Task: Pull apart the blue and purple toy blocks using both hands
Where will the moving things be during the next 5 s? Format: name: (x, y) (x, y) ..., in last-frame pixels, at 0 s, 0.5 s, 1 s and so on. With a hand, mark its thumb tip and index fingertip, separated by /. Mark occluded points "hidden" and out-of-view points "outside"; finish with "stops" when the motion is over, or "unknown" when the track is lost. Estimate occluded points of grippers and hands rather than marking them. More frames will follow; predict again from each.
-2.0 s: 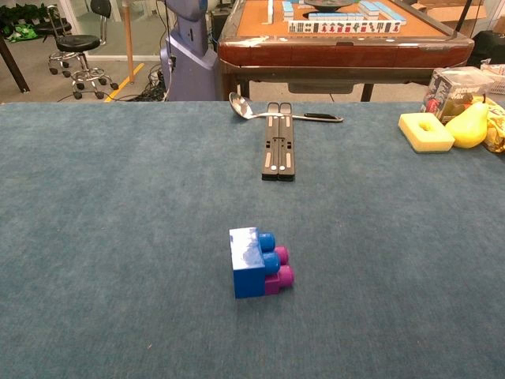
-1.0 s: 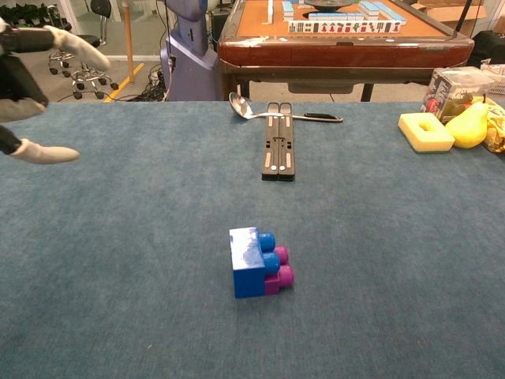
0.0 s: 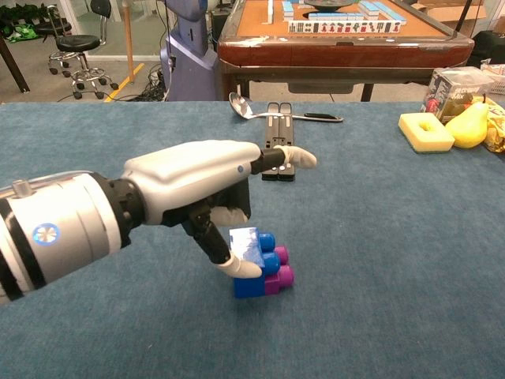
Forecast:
blue toy block: (252, 263) (252, 263) (252, 261) (247, 251) (245, 246) (244, 248) (241, 255) (241, 255) (245, 226) (238, 182) (233, 134)
purple toy block: (277, 271) (277, 271) (276, 270) (269, 268) (266, 267) (266, 268) (264, 272) (264, 273) (273, 238) (268, 187) (265, 133)
left robot hand: (260, 272)/(315, 163) (270, 280)/(320, 180) (257, 281)/(303, 189) (229, 271)/(274, 195) (219, 268)/(261, 206) (219, 270)/(254, 218) (222, 275)/(252, 223) (222, 276)/(250, 223) (232, 247)/(245, 193) (230, 202)/(229, 153) (231, 153)/(217, 109)
right robot hand: outside outside outside outside outside outside outside outside outside (460, 134)/(432, 74) (406, 111)/(383, 65)

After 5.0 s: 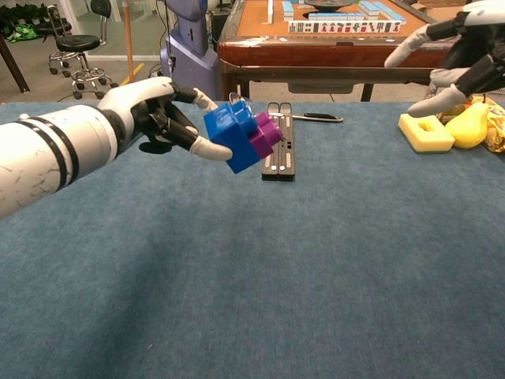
blue toy block: (233, 136) (241, 106) (247, 92) (249, 88) (252, 87) (251, 87) (249, 87) (250, 91) (250, 89) (248, 87) (245, 96)
purple toy block: (264, 135) (274, 104) (280, 89) (283, 85) (286, 84) (285, 84) (283, 84) (284, 90) (285, 88) (289, 82) (298, 80)
left robot hand: (230, 155)/(217, 111) (240, 127)/(221, 83) (246, 112)/(226, 67) (249, 108)/(229, 64) (252, 107)/(233, 63) (251, 107)/(231, 63) (250, 107)/(230, 63) (249, 111)/(231, 67) (249, 109)/(231, 65) (247, 107)/(228, 65) (240, 116)/(222, 73)
right robot hand: (410, 112)/(387, 66) (350, 90)/(329, 56) (323, 87)/(302, 59) (310, 91)/(289, 61) (296, 91)/(278, 54) (286, 100)/(270, 60) (282, 100)/(271, 62) (285, 103)/(275, 67) (285, 101)/(275, 66) (287, 95)/(278, 63) (301, 92)/(290, 62)

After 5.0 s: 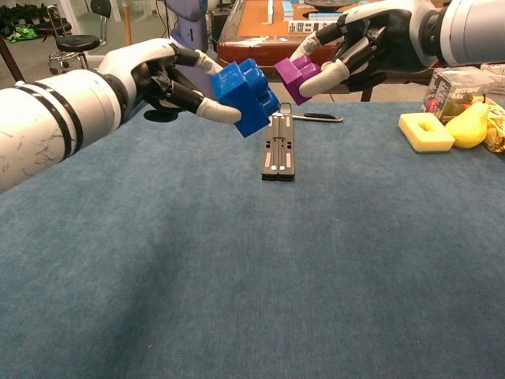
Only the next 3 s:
blue toy block: (245, 96) (231, 144) (226, 201) (229, 228) stops
purple toy block: (298, 80) (328, 122) (361, 187) (367, 206) (361, 208) stops
left robot hand: (240, 116)/(222, 73) (221, 164)/(217, 113) (213, 222)/(222, 170) (200, 243)/(216, 181) (148, 223)/(166, 138) (44, 186)/(62, 95) outside
right robot hand: (302, 92)/(291, 62) (337, 138)/(316, 106) (376, 204)/(346, 173) (393, 209)/(357, 168) (426, 168)/(386, 105) (503, 99)/(492, 47) outside

